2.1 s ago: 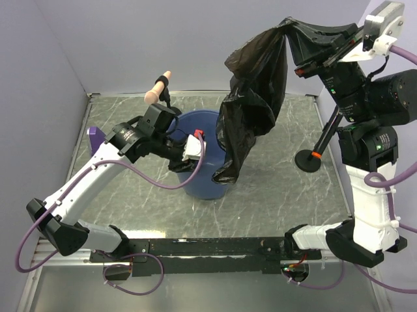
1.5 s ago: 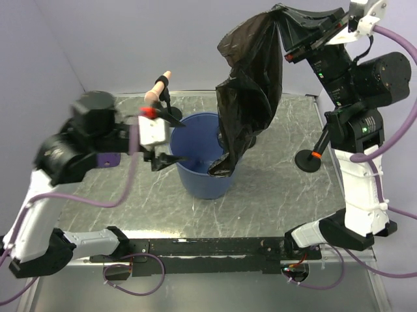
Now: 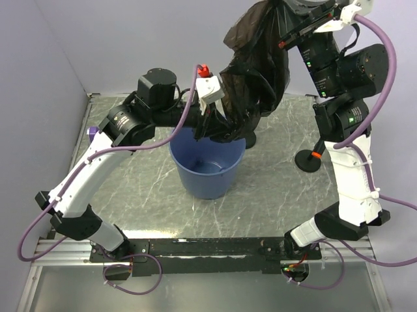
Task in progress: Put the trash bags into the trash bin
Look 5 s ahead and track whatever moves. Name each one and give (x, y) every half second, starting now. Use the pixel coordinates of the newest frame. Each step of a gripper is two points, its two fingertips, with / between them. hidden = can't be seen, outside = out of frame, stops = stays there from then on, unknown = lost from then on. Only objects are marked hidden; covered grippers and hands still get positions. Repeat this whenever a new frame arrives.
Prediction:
black trash bag: (255, 67) (234, 77) (216, 84) (212, 91) (210, 112) (208, 133) (207, 150) (208, 159) stops
robot's left gripper: (231, 127)/(231, 127) (172, 89)/(172, 89) (152, 79)/(152, 79) (150, 83)/(150, 83) (180, 112)/(180, 112) (166, 108)/(166, 108) (160, 150)/(160, 150) (154, 164)/(154, 164) (144, 126)/(157, 134) (154, 141)/(160, 157) (188, 167)/(184, 181)
robot's right gripper: outside (266, 16)/(266, 16) (268, 40)/(268, 40) (262, 55)/(262, 55) (237, 104)/(237, 104) (254, 118)/(254, 118) (259, 162)/(259, 162) (259, 171)/(259, 171) (258, 149)/(268, 143) (259, 176)/(265, 161) (239, 183)/(241, 164)

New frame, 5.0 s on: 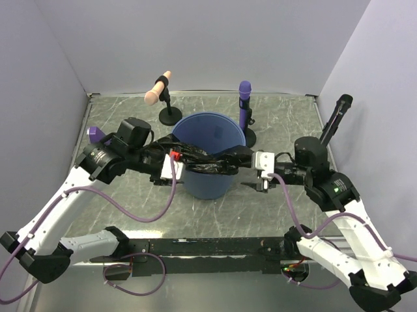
black trash bag: (205, 158) (203, 158) (207, 163) (209, 169) (211, 173) (219, 174) (220, 175) (217, 173) (214, 163) (212, 153) (210, 147)
robot's left gripper: (187, 166)/(184, 181) (189, 169)/(189, 169) (180, 179)/(180, 179) (174, 188)/(174, 188) (153, 156)/(158, 169) (170, 160)/(174, 176) (178, 162)/(178, 164) (177, 153)/(177, 153) (176, 127)/(176, 127) (178, 108)/(178, 108) (188, 100)/(188, 100)
robot's right gripper: (240, 182)/(241, 163) (237, 167)/(237, 165) (239, 180)/(239, 180) (237, 195)/(237, 195) (254, 192)/(254, 179) (253, 190)/(256, 171) (260, 193)/(263, 167) (246, 168)/(250, 154) (244, 130)/(244, 130) (237, 118)/(237, 118) (228, 110)/(228, 109)

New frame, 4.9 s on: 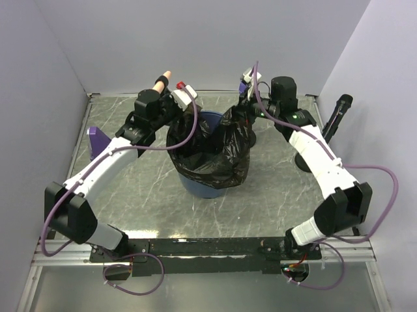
black trash bag: (211, 149) (209, 143) (207, 140) (201, 140) (203, 150) (204, 151) (205, 153) stops
blue trash bin: (207, 154) (207, 154) (206, 155) (202, 153) (204, 158) (206, 161) stops
robot's left gripper: (187, 101)/(187, 101) (197, 99)/(197, 99) (199, 105)/(199, 105) (188, 110)/(188, 110) (192, 125)/(192, 125) (182, 136)/(182, 136) (169, 147)/(174, 150) (145, 151)/(156, 166) (152, 146)/(161, 163) (166, 157)/(166, 157) (161, 164)/(167, 178)
robot's right gripper: (229, 112)/(229, 111) (220, 109)/(221, 108) (218, 124)/(219, 124) (225, 133)/(225, 132) (229, 146)/(229, 146) (233, 151)/(233, 151) (237, 155)/(244, 150) (251, 169)/(259, 156) (242, 155)/(246, 149) (245, 155)/(245, 155) (250, 163)/(258, 158)

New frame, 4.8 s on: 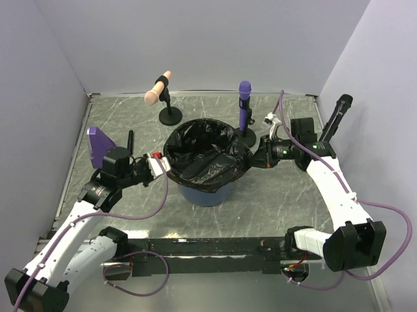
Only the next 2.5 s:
robot's left gripper: (165, 165)/(166, 167) (150, 170)/(160, 188) (142, 169)/(153, 185) (139, 167)/(151, 183) (132, 141)/(148, 160) (110, 72)/(143, 86)
robot's right gripper: (247, 164)/(248, 163) (248, 135)/(255, 125) (209, 169)/(209, 168) (207, 161)/(207, 156) (219, 137)/(227, 118) (234, 57)/(265, 45)

